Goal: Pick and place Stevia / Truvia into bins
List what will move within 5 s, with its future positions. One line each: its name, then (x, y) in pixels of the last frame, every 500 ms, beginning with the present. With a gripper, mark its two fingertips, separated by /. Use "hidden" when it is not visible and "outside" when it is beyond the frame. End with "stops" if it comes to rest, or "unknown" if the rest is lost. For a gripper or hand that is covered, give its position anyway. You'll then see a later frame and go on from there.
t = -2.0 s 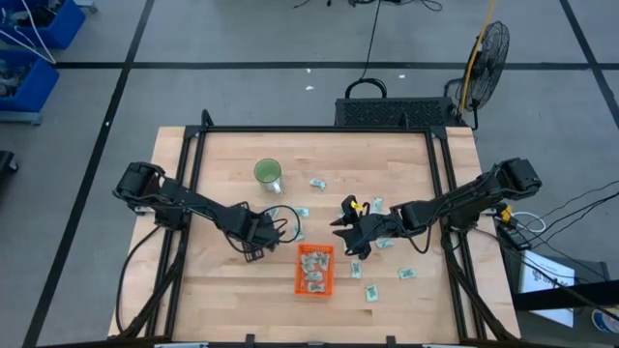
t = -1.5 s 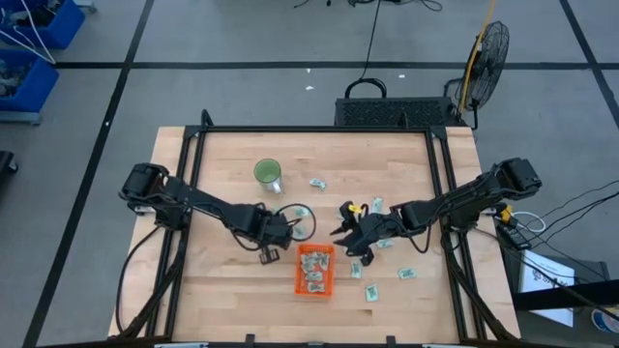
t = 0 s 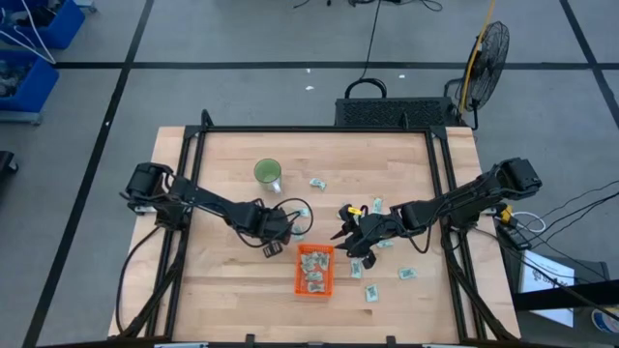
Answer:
robot's left gripper: (268, 226)/(270, 229) (300, 240)/(300, 241) (312, 254)/(312, 255) (310, 256)/(310, 257) (310, 256)/(310, 264) (304, 236)/(303, 245) (299, 214)/(299, 223) (298, 213)/(299, 222) (299, 213)/(299, 222) (299, 213)/(299, 222) (298, 207)/(299, 215)
robot's right gripper: (334, 245)/(331, 238) (334, 245)/(331, 238) (334, 245)/(331, 238) (334, 245)/(331, 238) (334, 245)/(331, 238) (334, 239)/(332, 231) (353, 227)/(352, 220) (358, 223)/(356, 212) (358, 222)/(357, 211) (359, 220)/(359, 217) (348, 224)/(348, 223)

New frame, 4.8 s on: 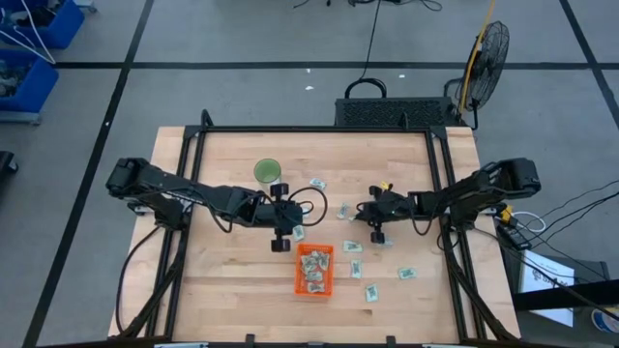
green and white sweetener packet: (352, 217) (340, 236) (322, 260) (312, 268) stops
green and white sweetener packet: (385, 243) (385, 243) (385, 243) hidden (385, 243) (385, 243) (385, 243) hidden hidden (368, 245) (352, 242)
robot's left gripper: (299, 213)/(299, 222) (297, 203)/(297, 211) (296, 202)/(297, 211) (296, 203)/(297, 211) (296, 204)/(297, 212) (296, 204)/(297, 212) (295, 204)/(297, 213) (296, 204)/(297, 213) (296, 204)/(297, 213) (295, 207)/(296, 215) (285, 202)/(286, 211)
robot's right gripper: (353, 217)/(353, 217) (340, 235)/(339, 233) (321, 257)/(320, 255) (318, 271)/(317, 269) (319, 269)/(316, 265) (317, 255)/(312, 248) (355, 252)/(351, 244) (383, 248)/(381, 241) (389, 245)/(387, 238) (380, 247)/(380, 246) (346, 241)/(346, 241)

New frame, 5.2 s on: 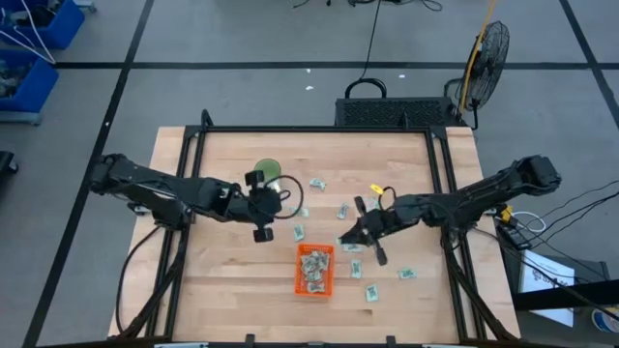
green and white sweetener packet: (341, 241) (309, 258) (313, 258) stops
green and white sweetener packet: (352, 246) (352, 246) (352, 246) (352, 246) (352, 246) (352, 246) (352, 246) (352, 247) (349, 247) (340, 252) (331, 265)
robot's left gripper: (280, 199)/(281, 208) (271, 184)/(273, 193) stops
robot's right gripper: (339, 240)/(339, 240) (312, 256)/(312, 256) (317, 258)/(317, 258) (315, 255)/(313, 250) (334, 246)/(332, 240) (352, 247)/(350, 238) (357, 246)/(355, 237) (356, 249)/(355, 244) (346, 244)/(346, 244) (346, 263)/(346, 263) (318, 266)/(318, 266)

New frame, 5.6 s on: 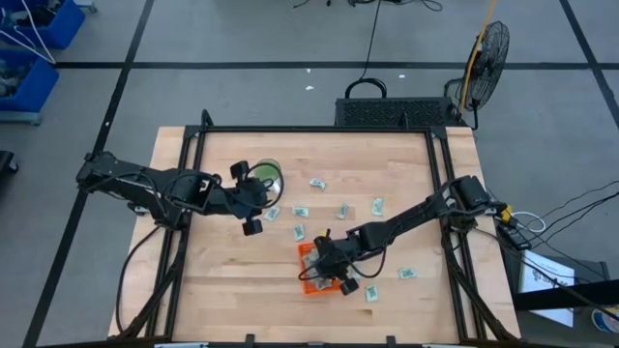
green and white sweetener packet: (272, 213) (272, 213) (272, 213) (272, 213) (273, 212) (274, 212) (277, 214) (301, 226) (314, 257) (322, 272) (321, 272)
robot's left gripper: (270, 190)/(272, 199) (270, 192)/(272, 201) (261, 203)/(265, 210) (263, 212)/(268, 217) (262, 210)/(267, 215) (264, 212)/(268, 216) (270, 216)/(270, 216) (295, 224)/(295, 224) (311, 256)/(311, 256) (313, 279)/(313, 279) (311, 277)/(311, 280)
robot's right gripper: (322, 276)/(320, 273) (320, 268)/(316, 262) (329, 233)/(326, 225) (334, 217)/(333, 210) (333, 215)/(331, 208) (333, 219)/(331, 212) (334, 221)/(333, 213) (339, 222)/(337, 215) (341, 223)/(341, 215) stops

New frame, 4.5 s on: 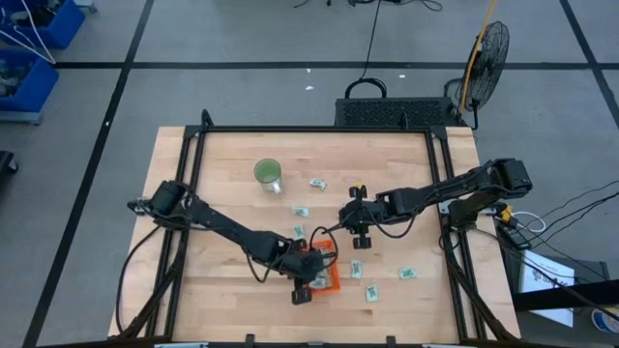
green and white sweetener packet: hidden hidden hidden (342, 212) (342, 212) (342, 212) (340, 216) (335, 235) (331, 255) (319, 268) (320, 271)
robot's left gripper: (313, 279)/(313, 279) (311, 277)/(311, 280) (304, 253)/(304, 259) (299, 202)/(300, 208) (301, 187)/(302, 192) (303, 181)/(305, 187) (304, 182)/(306, 188) (300, 183)/(302, 189) (292, 178)/(294, 183) stops
robot's right gripper: (344, 223)/(343, 216) (346, 224)/(345, 217) (343, 224)/(343, 216) (342, 217)/(341, 209) (343, 209)/(342, 199) (341, 212)/(341, 202) (340, 213)/(340, 205) (335, 210)/(335, 210) (334, 244)/(334, 244) (316, 266)/(315, 265) (324, 276)/(323, 273)

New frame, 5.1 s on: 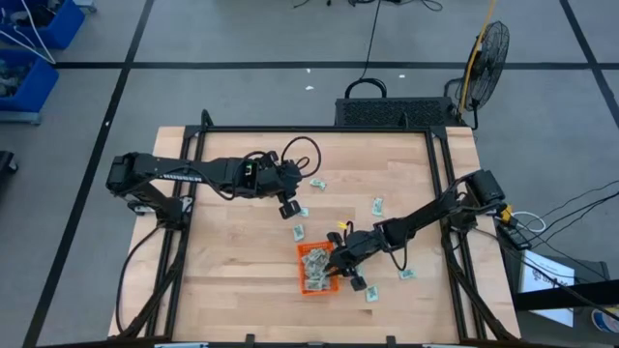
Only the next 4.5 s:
green and white sweetener packet: (301, 212) (301, 212) (301, 212) (301, 212) (302, 211) (305, 210) (305, 214) (310, 240) (314, 265) (314, 273)
robot's left gripper: (295, 180)/(297, 185) (292, 184)/(294, 189) (291, 205)/(293, 210) (291, 209)/(294, 213) (293, 210)/(296, 213) (295, 208)/(297, 209) (296, 210)/(296, 210) (305, 220)/(305, 220) (306, 265)/(306, 266) (309, 274)/(309, 275)
robot's right gripper: (324, 276)/(323, 272) (324, 274)/(320, 267) (331, 244)/(328, 236) (331, 229)/(328, 222) (329, 228)/(327, 220) (330, 228)/(327, 221) (329, 222)/(328, 214) stops

